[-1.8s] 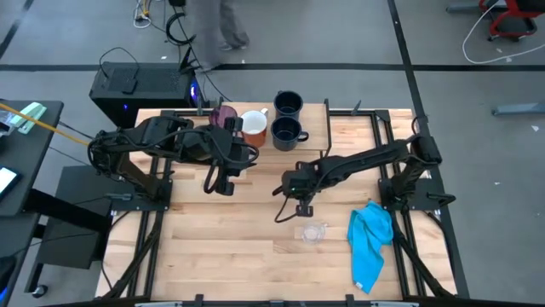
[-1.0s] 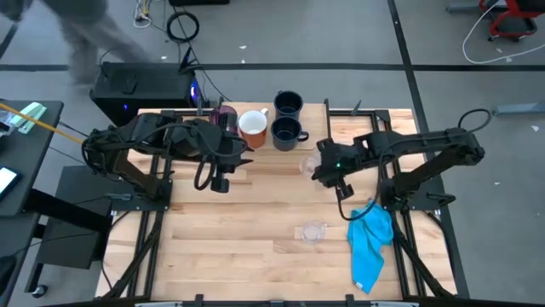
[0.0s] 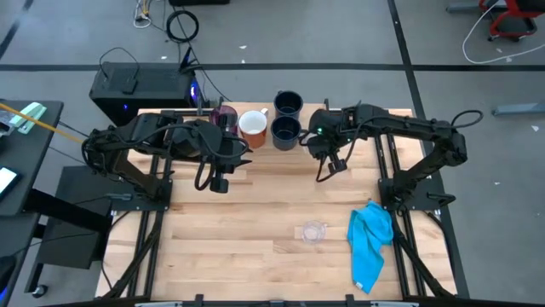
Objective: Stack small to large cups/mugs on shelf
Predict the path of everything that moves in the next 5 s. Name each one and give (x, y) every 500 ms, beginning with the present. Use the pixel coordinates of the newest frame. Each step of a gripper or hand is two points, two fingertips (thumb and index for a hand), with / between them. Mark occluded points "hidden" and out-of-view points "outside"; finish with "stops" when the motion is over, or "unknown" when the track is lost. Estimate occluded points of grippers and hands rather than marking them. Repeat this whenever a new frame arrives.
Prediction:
robot's right gripper: (316, 152)/(316, 152) (317, 147)/(317, 147) (317, 147)/(317, 146) (318, 147)/(317, 144) (319, 145)/(318, 141) (318, 143)/(317, 137) (320, 143)/(318, 133) (319, 151)/(318, 139) (308, 203)/(306, 192) (316, 240)/(313, 229) (318, 250)/(315, 239)

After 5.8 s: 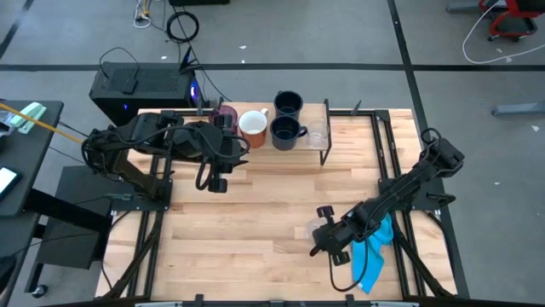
clear glass cup: (318, 229) (320, 186) (320, 143) (317, 107) (317, 101) (316, 104) (315, 108) (315, 111) stops
robot's left gripper: (249, 153)/(248, 161) (248, 153)/(247, 161) (248, 151)/(247, 159) (255, 169)/(254, 176) (241, 180)/(241, 184) (227, 184)/(227, 188) (222, 183)/(221, 187) stops
robot's right gripper: (319, 241)/(319, 240) (330, 215)/(330, 214) (328, 158)/(328, 158) (322, 116)/(322, 116) (322, 107)/(322, 107) (321, 108)/(321, 108) (319, 113)/(319, 113) (317, 116)/(317, 116) (319, 118)/(318, 117) (318, 117)/(316, 114) (319, 115)/(317, 109)

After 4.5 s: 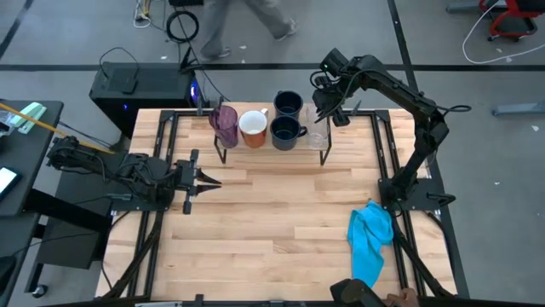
hand on the right: (387, 296)/(404, 289) (392, 297)/(409, 290) (400, 304)/(416, 298) outside outside outside outside outside outside outside outside
robot's left gripper: (222, 184)/(221, 186) (222, 184)/(221, 186) (219, 179)/(218, 184) (216, 181)/(216, 184) (220, 178)/(220, 181) (224, 184)/(224, 185) (219, 176)/(219, 176) (215, 173)/(215, 173) (212, 168)/(212, 168) (210, 167)/(210, 167) (209, 157)/(209, 157)
robot's right gripper: (318, 117)/(316, 114) (319, 115)/(317, 109) (323, 110)/(321, 103) (325, 109)/(325, 107) (337, 124)/(337, 123) (340, 131)/(340, 130) (338, 138)/(338, 138) (340, 152)/(340, 151) stops

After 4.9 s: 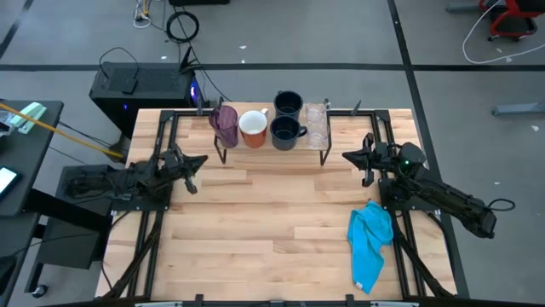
robot's left gripper: (208, 157)/(208, 157) (212, 167)/(212, 167) stops

